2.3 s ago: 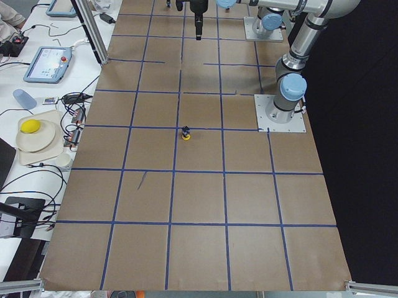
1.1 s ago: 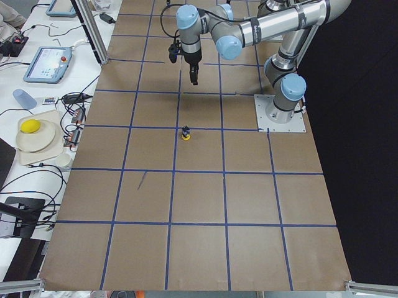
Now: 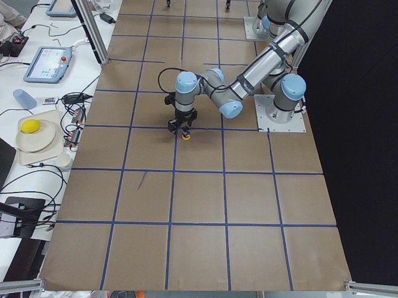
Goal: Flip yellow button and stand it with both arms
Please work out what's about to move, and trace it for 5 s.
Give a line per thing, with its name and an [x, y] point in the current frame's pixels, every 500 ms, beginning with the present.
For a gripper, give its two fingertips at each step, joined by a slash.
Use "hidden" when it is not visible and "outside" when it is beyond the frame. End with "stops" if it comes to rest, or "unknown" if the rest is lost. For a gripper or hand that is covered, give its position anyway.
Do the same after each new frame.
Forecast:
yellow push button with black body: [186, 133] [186, 133] [186, 133] [186, 116] [186, 79] [185, 42] hidden hidden hidden hidden hidden
robot's left gripper: [176, 134]/[189, 126] [178, 133]/[192, 127] [181, 133]/[194, 129] [185, 124]/[191, 122] [186, 87]/[190, 83] [184, 50]/[188, 45] [188, 18]/[192, 13] [194, 2]/outside outside stops

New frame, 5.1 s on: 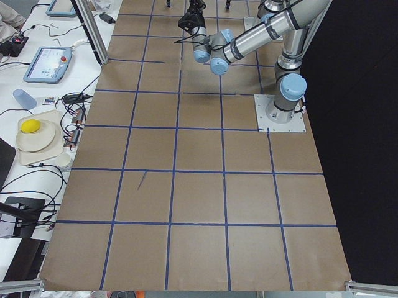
robot's left gripper: outside outside [189, 3]/outside [189, 9]/outside [180, 27]/[188, 12] [189, 53]/[193, 40] [198, 50]/[200, 39] [192, 45]/[193, 34] stops
robot's right gripper: outside outside outside outside outside outside outside outside outside stops

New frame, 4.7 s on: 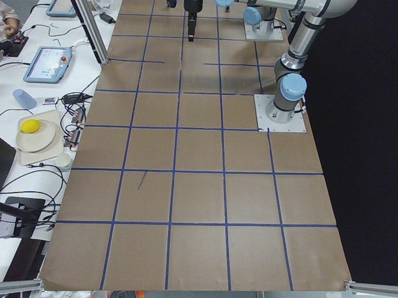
robot's right gripper: [192, 0]/outside [192, 1]/outside [191, 1]/outside [193, 2]/outside [194, 3]/outside [195, 1]/outside outside outside outside outside outside

